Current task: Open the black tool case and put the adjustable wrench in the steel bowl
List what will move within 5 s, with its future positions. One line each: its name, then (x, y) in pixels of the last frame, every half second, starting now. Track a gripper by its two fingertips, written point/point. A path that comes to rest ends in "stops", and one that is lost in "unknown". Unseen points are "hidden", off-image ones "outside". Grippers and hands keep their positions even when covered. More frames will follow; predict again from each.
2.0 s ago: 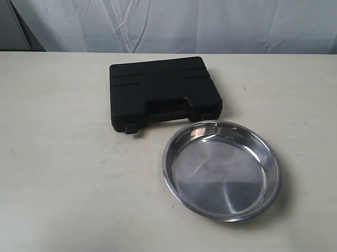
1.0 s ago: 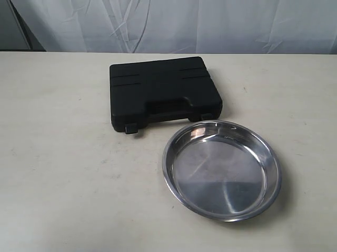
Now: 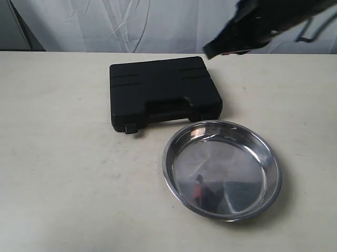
black tool case: (165, 94) (165, 94) (165, 94) (165, 94) (162, 94) (147, 103) (139, 97) (148, 81) (168, 72) (173, 71) (177, 70)
round steel bowl: (222, 170) (222, 170) (222, 170) (222, 170) (222, 171) (225, 180) (226, 186) stops
black-handled adjustable wrench: hidden hidden hidden hidden hidden hidden hidden (155, 105) (173, 96) (175, 97) (177, 97)
robot's right gripper: (219, 47)/(220, 47) (169, 100)/(173, 91) (166, 115)/(170, 100) (170, 120)/(174, 105) (169, 121)/(171, 111) (145, 102)/(147, 94) (117, 62)/(120, 55) (158, 22)/(159, 16) (170, 19)/(172, 13) (162, 26)/(165, 21) (172, 17)/(175, 11)

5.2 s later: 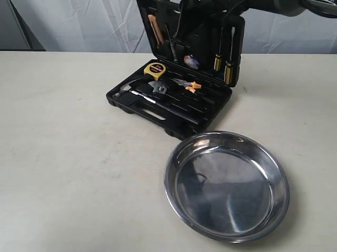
black tool case: (179, 70) (196, 70) (197, 85) stops
black-handled adjustable wrench: (178, 97) (186, 98) (186, 98) (186, 98) (186, 98) (186, 98) (185, 98) (185, 98) (182, 91) (181, 80) (216, 117)
robot's right gripper: (185, 9)/(188, 3) outside outside (152, 76)/(152, 76) (201, 73)/(201, 73) (183, 96)/(192, 85) (174, 94)/(183, 85) (175, 103)/(183, 94) (175, 96)/(181, 91) (173, 79)/(180, 73) (195, 101)/(204, 97)

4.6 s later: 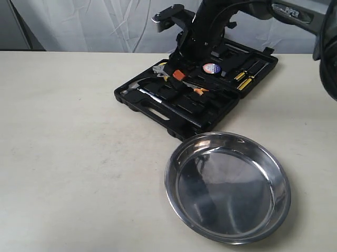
black-handled adjustable wrench: (181, 79) (225, 127) (245, 170) (232, 187) stops
robot's right gripper: (175, 80)/(182, 74) (206, 120)/(216, 116) (228, 161)/(239, 157) (221, 174)/(236, 169) (233, 145)/(233, 145) (257, 150)/(257, 150) (327, 101)/(327, 101) outside stops

